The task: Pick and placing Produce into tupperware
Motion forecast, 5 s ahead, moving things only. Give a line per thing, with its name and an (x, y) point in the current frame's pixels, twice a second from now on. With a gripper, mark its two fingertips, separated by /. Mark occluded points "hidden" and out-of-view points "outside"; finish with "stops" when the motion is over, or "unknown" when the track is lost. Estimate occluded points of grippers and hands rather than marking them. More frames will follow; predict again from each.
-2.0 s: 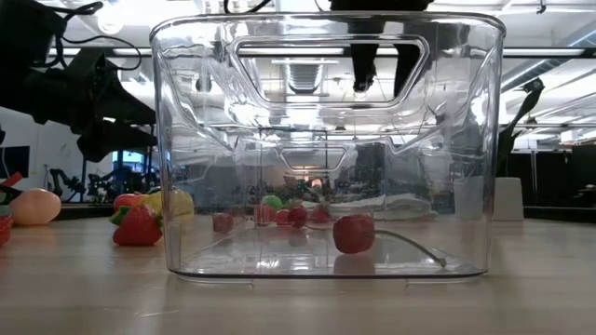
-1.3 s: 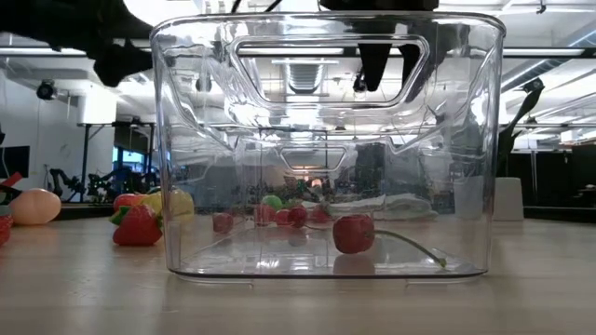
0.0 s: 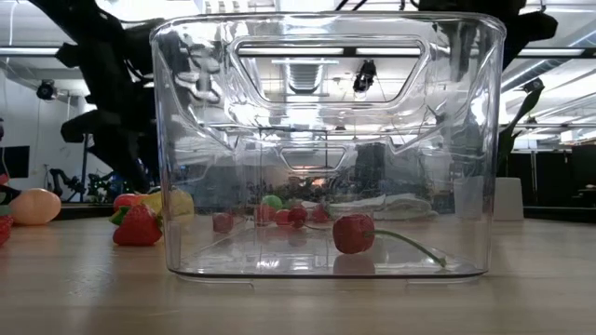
orange tangerine: (155, 204) (155, 204) (155, 204) (177, 180) (228, 84) (273, 103) (315, 155) (357, 207) (358, 211) stops
robot's left gripper: (167, 180)/(148, 184) (166, 200)/(148, 205) (157, 203)/(139, 208) (167, 189)/(154, 192) (241, 74)/(235, 67) (267, 56)/(255, 49) (291, 119)/(302, 100) (242, 100)/(254, 82) (175, 105)/(192, 103) (173, 158)/(177, 158) (157, 181)/(158, 184)
robot's right gripper: (457, 82)/(484, 87) (463, 80)/(489, 87) (458, 81)/(484, 88) (457, 81)/(483, 88) (424, 65)/(451, 80) (409, 9)/(432, 32) outside/(453, 3) outside outside/(466, 4) outside/(465, 14) outside/(463, 19)

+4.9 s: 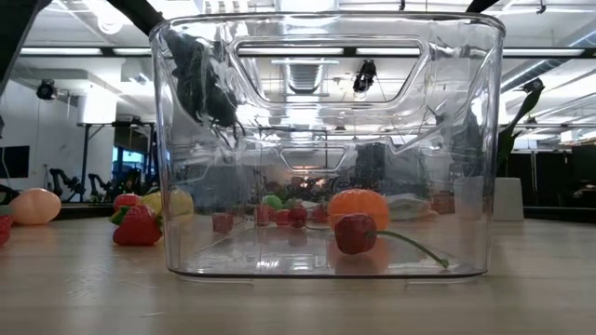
red cherry with stem: (359, 234) (359, 234) (359, 234) (359, 234) (359, 234) (359, 234) (359, 234) (359, 234) (359, 234) (370, 235) (378, 235)
striped green watermelon: hidden hidden hidden hidden hidden hidden hidden (222, 15) (277, 58) (280, 136) (277, 199)
robot's left gripper: (159, 177)/(160, 180) (161, 189)/(164, 192) (165, 194)/(169, 198) (159, 197)/(163, 204) (147, 206)/(150, 214) (153, 205)/(156, 211) (196, 163)/(200, 160) (255, 43)/(248, 17) (291, 101)/(297, 70) (285, 120)/(299, 74) (261, 27)/outside
robot's right gripper: outside/(463, 18) (440, 0)/(463, 19) (440, 0)/(462, 19) (439, 0)/(462, 19) (439, 0)/(462, 19) (439, 0)/(463, 20) (440, 1)/(463, 20) outside/(467, 18) outside outside outside

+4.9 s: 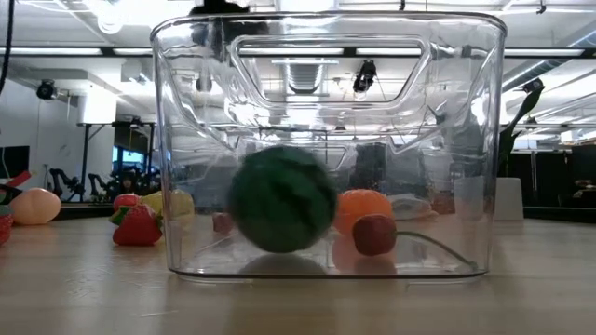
red cherry with stem: (378, 235) (377, 235) (386, 235) (393, 234) (391, 234) (390, 234) (390, 234) (390, 234) (390, 234) (394, 234) (399, 233)
striped green watermelon: (282, 199) (255, 198) (293, 199) (322, 199) (310, 200) (293, 200) (272, 200) (273, 200) (286, 200) (268, 200) (247, 199)
red strawberry: hidden hidden hidden hidden hidden hidden hidden (488, 23) (384, 49) (334, 147) (301, 214)
robot's left gripper: (270, 38)/outside (229, 30)/outside (225, 47)/outside (228, 49)/outside (228, 49)/outside (228, 49)/outside (228, 49)/outside (226, 54)/(233, 7) (191, 52)/(199, 3) (181, 63)/(189, 18) (183, 71)/(191, 29)
robot's right gripper: outside outside outside outside outside outside outside (470, 2)/(490, 32) (363, 42)/(383, 73) (340, 50)/(372, 90) (535, 106)/(574, 110)

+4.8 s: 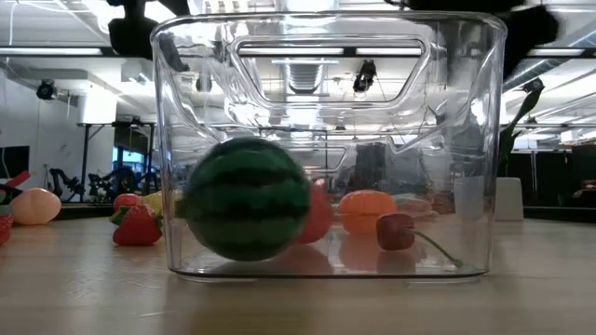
striped green watermelon: (246, 199) (249, 199) (264, 200) stops
small reddish fruit: hidden hidden hidden hidden hidden (464, 64) (340, 111) hidden hidden hidden hidden
robot's right gripper: (448, 83)/(487, 100) (589, 168)/outside outside outside outside (446, 72)/(459, 85) (328, 68)/(346, 91) (491, 97)/(519, 95) outside outside outside

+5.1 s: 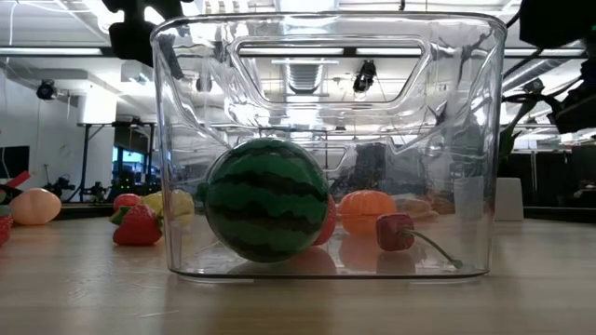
yellow pear with green leaf: (165, 207) (165, 207) (165, 207) (165, 207) (165, 207) (165, 207) (165, 207) (165, 207) (167, 205) (190, 204) (241, 205)
robot's left gripper: (181, 74)/(188, 33) (187, 69)/(193, 27) (190, 70)/(186, 33) (184, 138)/(178, 133) (177, 163)/(171, 165) (158, 186)/(152, 186) (164, 189)/(160, 190) (163, 215)/(162, 221) (166, 216)/(165, 220) (188, 188)/(188, 185) (262, 65)/(261, 48)
robot's right gripper: outside outside (593, 87)/outside (553, 61)/(588, 82) (567, 69)/outside (582, 77)/outside (580, 78)/outside (579, 78)/outside (580, 79)/outside (576, 79)/outside (539, 78)/(580, 94)

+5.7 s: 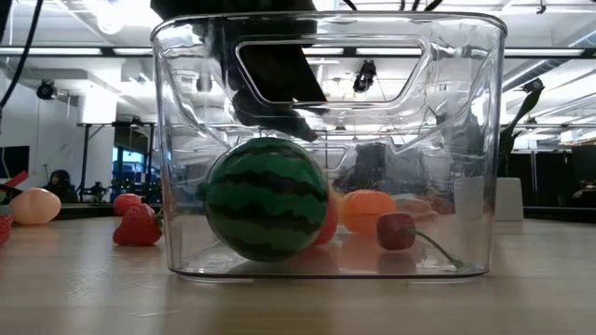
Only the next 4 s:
robot's left gripper: (310, 132)/(319, 107) (301, 42)/outside outside (261, 30)/outside (261, 46)/(270, 24) (261, 57)/(269, 44) (261, 63)/(262, 53) (259, 67)/(261, 58) (256, 75)/(263, 69)

